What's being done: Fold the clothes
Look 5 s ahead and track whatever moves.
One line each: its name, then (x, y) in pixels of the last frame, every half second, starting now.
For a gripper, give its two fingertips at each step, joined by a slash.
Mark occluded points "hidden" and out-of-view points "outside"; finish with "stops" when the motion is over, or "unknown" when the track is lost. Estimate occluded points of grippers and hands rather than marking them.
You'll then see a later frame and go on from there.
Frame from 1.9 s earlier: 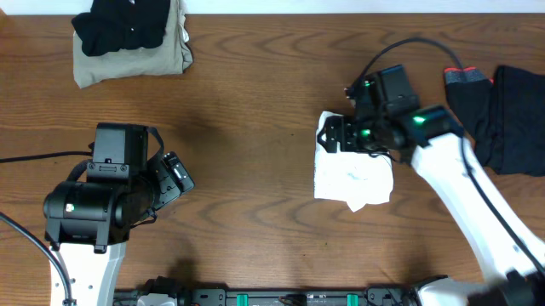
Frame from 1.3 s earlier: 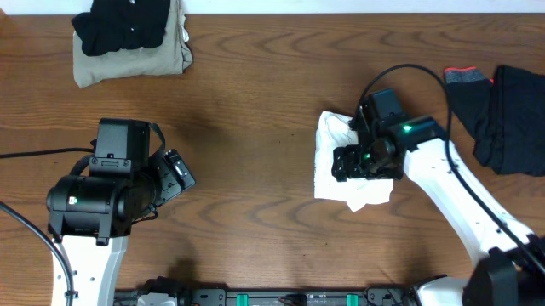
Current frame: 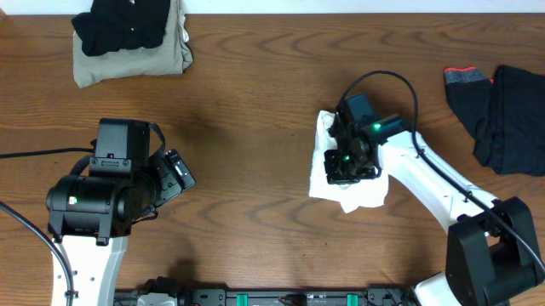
folded white garment: (349, 162) (338, 164) (330, 166) (330, 166) (330, 166) (328, 165) (321, 160) (317, 158) (317, 158) (317, 158) (309, 161)
robot's right gripper: (330, 179)/(330, 179) (318, 172)/(318, 172) (279, 172)/(301, 163) (302, 156)/(328, 155) (304, 153)/(327, 159) (302, 142)/(315, 147) (302, 137)/(302, 137) (289, 144)/(303, 147) (291, 134)/(323, 133) (268, 169)/(295, 166) (245, 176)/(269, 170)

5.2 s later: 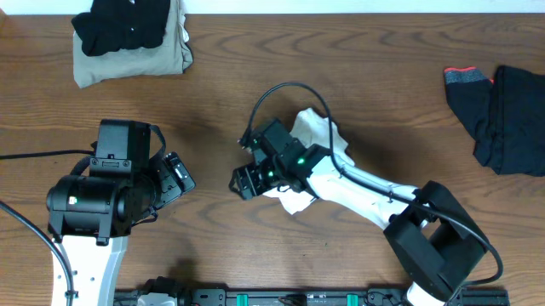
folded white garment: (303, 162) (303, 163) (302, 163) (302, 163) (302, 163) (302, 163) (302, 163) (301, 158) (306, 150) (315, 146) (324, 142)
robot's right gripper: (231, 187)/(255, 177) (229, 193)/(258, 177) (288, 142)/(291, 141) (281, 146)/(281, 146) (274, 142)/(274, 142) (313, 119)/(313, 119) (308, 144)/(308, 144) (298, 137)/(298, 137) (310, 132)/(311, 132) (333, 114)/(344, 116) (320, 141)/(320, 141)

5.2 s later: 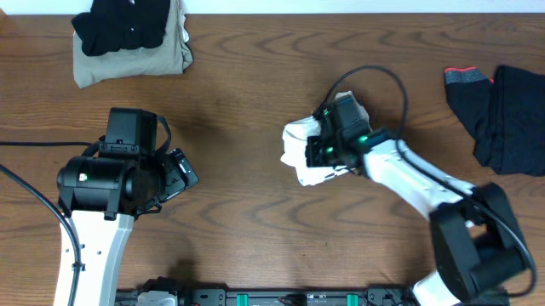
folded white garment: (328, 140) (328, 140) (327, 140) (329, 137) (333, 128) (335, 124) stops
robot's right gripper: (306, 155)/(306, 155) (294, 155)/(294, 155) (326, 111)/(328, 111) (342, 121)/(342, 121) (352, 105)/(352, 105) (358, 92)/(358, 92) (348, 120)/(348, 120) (351, 107)/(351, 107) (337, 112)/(337, 112) (340, 109)/(340, 109) (367, 95)/(367, 95)

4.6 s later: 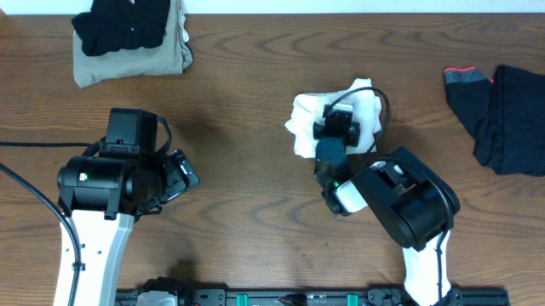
robot's left gripper: (144, 201)/(187, 175) (144, 201)/(187, 176) (144, 197)/(187, 172) (156, 193)/(201, 174) (204, 188)/(252, 185) (210, 188)/(256, 184) (252, 191)/(296, 198) (270, 192)/(311, 203) (254, 186)/(295, 191) (238, 195)/(280, 199) (237, 196)/(279, 200)
robot's right gripper: (345, 99)/(345, 99) (375, 102)/(375, 102) (387, 102)/(387, 102) (370, 75)/(411, 86) (363, 127)/(406, 121) (332, 145)/(370, 142) (406, 110)/(436, 128) (383, 134)/(405, 147) (375, 148)/(375, 148) (335, 131)/(335, 131) (330, 136)/(330, 136)

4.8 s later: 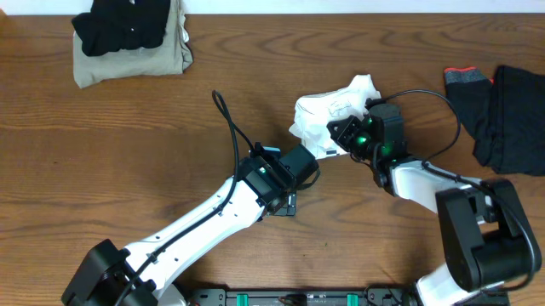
folded white garment: (339, 119) (336, 121) (336, 122) (336, 123) (336, 123) (336, 123) (336, 123) (336, 123) (333, 119) (329, 116) (328, 115)
robot's left gripper: (237, 196)/(279, 201) (238, 195)/(280, 199) (239, 194)/(281, 198) (241, 192)/(283, 197) (289, 190)/(331, 190) (335, 180)/(368, 156) (347, 186)/(366, 153) (344, 176)/(355, 142) (320, 158)/(327, 122) (274, 132)/(285, 98) (243, 131)/(259, 100)
robot's right gripper: (329, 125)/(329, 125) (326, 143)/(326, 143) (320, 168)/(320, 168) (328, 147)/(331, 148) (411, 126)/(444, 149) (439, 133)/(468, 162) stops

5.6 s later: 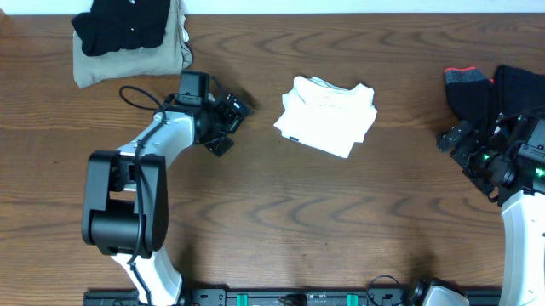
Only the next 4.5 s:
robot's left gripper: (231, 143)/(250, 114) (251, 149)/(273, 124) (275, 151)/(301, 130) (275, 152)/(301, 131) (276, 156)/(302, 135) (299, 158)/(327, 140) (294, 154)/(322, 135) stops

